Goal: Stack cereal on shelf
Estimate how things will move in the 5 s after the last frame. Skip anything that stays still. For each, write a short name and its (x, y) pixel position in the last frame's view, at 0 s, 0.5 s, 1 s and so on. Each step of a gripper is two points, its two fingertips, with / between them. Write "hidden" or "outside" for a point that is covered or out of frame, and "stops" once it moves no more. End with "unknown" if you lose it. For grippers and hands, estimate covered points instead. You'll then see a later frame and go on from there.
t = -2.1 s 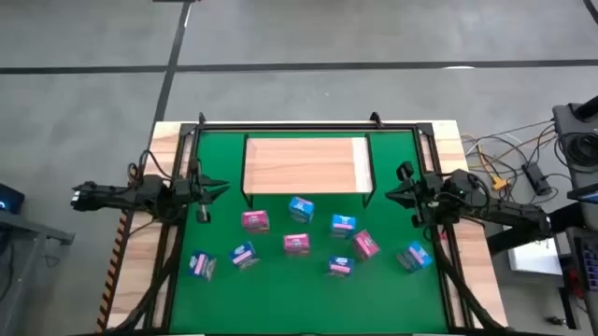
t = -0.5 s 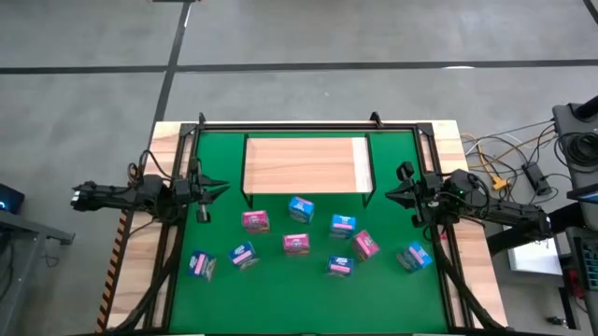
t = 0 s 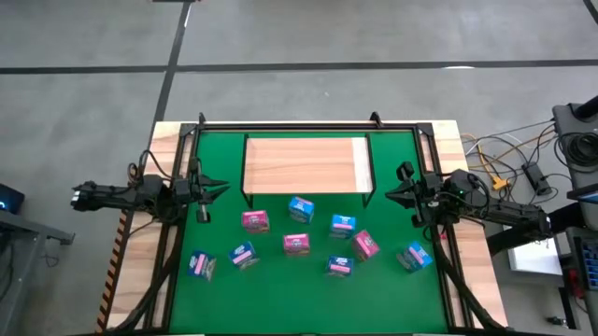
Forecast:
robot's left gripper: (229, 183)/(230, 186) (229, 183)/(229, 185) (226, 177)/(225, 179) (230, 176)/(230, 179) (232, 173)/(233, 176) stops
robot's right gripper: (379, 197)/(379, 197) (380, 196)/(380, 195) (379, 182)/(379, 182) (357, 167)/(357, 166) (329, 165)/(329, 164) (322, 181)/(322, 181) (335, 223)/(335, 223) (337, 224)/(337, 223) (327, 225)/(327, 225) (339, 225)/(339, 225) (343, 226)/(343, 223)

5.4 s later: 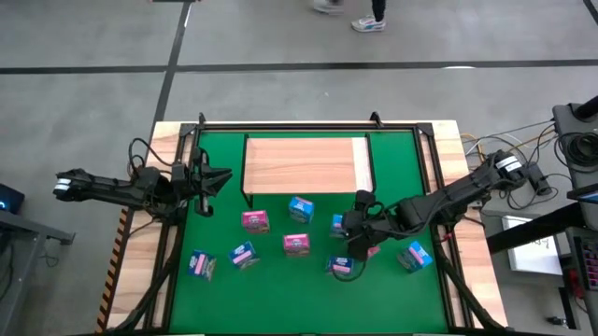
light blue cereal box: (343, 227) (343, 227) (343, 227) (343, 227) (327, 195) (311, 175) (295, 163) (279, 151) (272, 146) stops
robot's left gripper: (233, 171)/(233, 173) (233, 171)/(233, 173) (233, 171)/(233, 174) (233, 171)/(233, 173) (235, 172)/(235, 174) (235, 169)/(235, 172) (226, 157)/(227, 160) (217, 148)/(218, 150) (210, 145)/(212, 147) stops
robot's right gripper: (339, 233)/(342, 217) (342, 232)/(345, 214) (342, 230)/(344, 219) (342, 229)/(343, 221) (332, 205)/(334, 195) (313, 157)/(314, 148) (293, 144)/(294, 136) (277, 142)/(277, 134) (273, 147)/(274, 133) (276, 144)/(277, 130) (283, 163)/(283, 163)

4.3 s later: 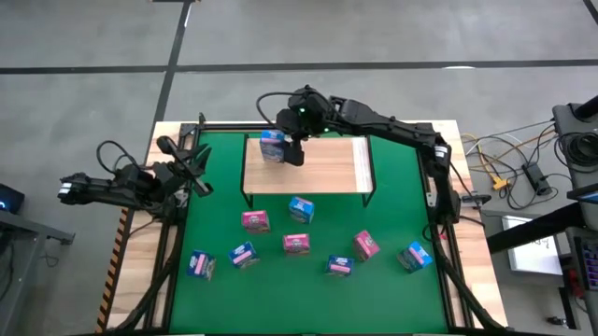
robot's right gripper: (274, 144)/(275, 129) (279, 151)/(279, 144) (288, 166)/(288, 166) (284, 148)/(284, 148) (283, 167)/(283, 167) (272, 158)/(272, 158) (270, 155)/(270, 155) (270, 149)/(270, 149) (274, 155)/(274, 155) (289, 137)/(289, 137) (281, 142)/(281, 142)

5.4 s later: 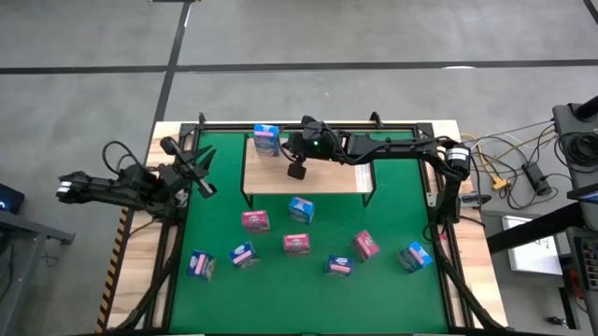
robot's right gripper: (282, 145)/(282, 145) (270, 156)/(270, 156) (270, 151)/(270, 151) (265, 149)/(265, 149) (264, 149)/(264, 149) (264, 147)/(264, 147) (264, 147)/(264, 147) (280, 145)/(280, 145) (280, 134)/(280, 134) (278, 132)/(278, 132) (280, 144)/(280, 144)

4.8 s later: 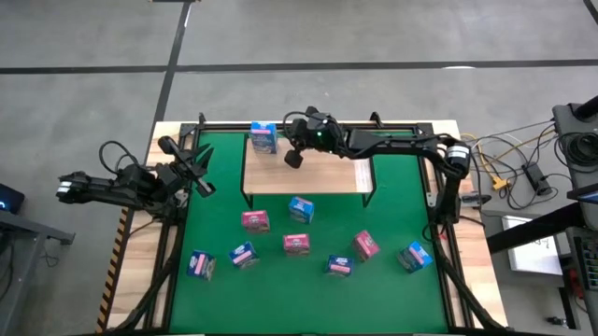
robot's left gripper: (212, 145)/(214, 147) (211, 145)/(213, 147) (211, 145)/(213, 147) (212, 145)/(213, 147) (218, 154)/(219, 157) (230, 157)/(231, 160) (264, 168)/(265, 171) (286, 188)/(286, 191) (291, 213)/(292, 215) (294, 241)/(294, 243) (296, 236)/(297, 248)
robot's right gripper: (282, 132)/(282, 132) (273, 151)/(273, 151) (273, 146)/(273, 146) (276, 164)/(276, 164) (295, 184)/(295, 184) (315, 178)/(315, 178) (326, 179)/(326, 178) (351, 179)/(351, 179) (368, 178)/(368, 178) stops

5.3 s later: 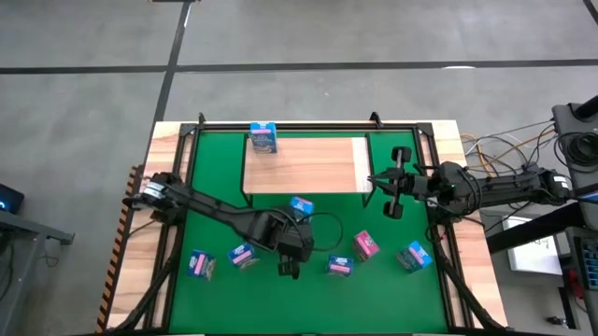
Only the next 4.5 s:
pink cereal box: (296, 245) (296, 245) (296, 245) (297, 245) (300, 242) (305, 237) (311, 211) (311, 164) (305, 140) (306, 138)
robot's left gripper: (297, 232)/(299, 249) (298, 233)/(300, 250) (299, 233)/(301, 250) (297, 235)/(299, 249) (298, 238)/(299, 246) (304, 234)/(303, 244) (310, 203)/(308, 213) (307, 149)/(308, 158) (303, 131)/(305, 140) (306, 133)/(306, 141)

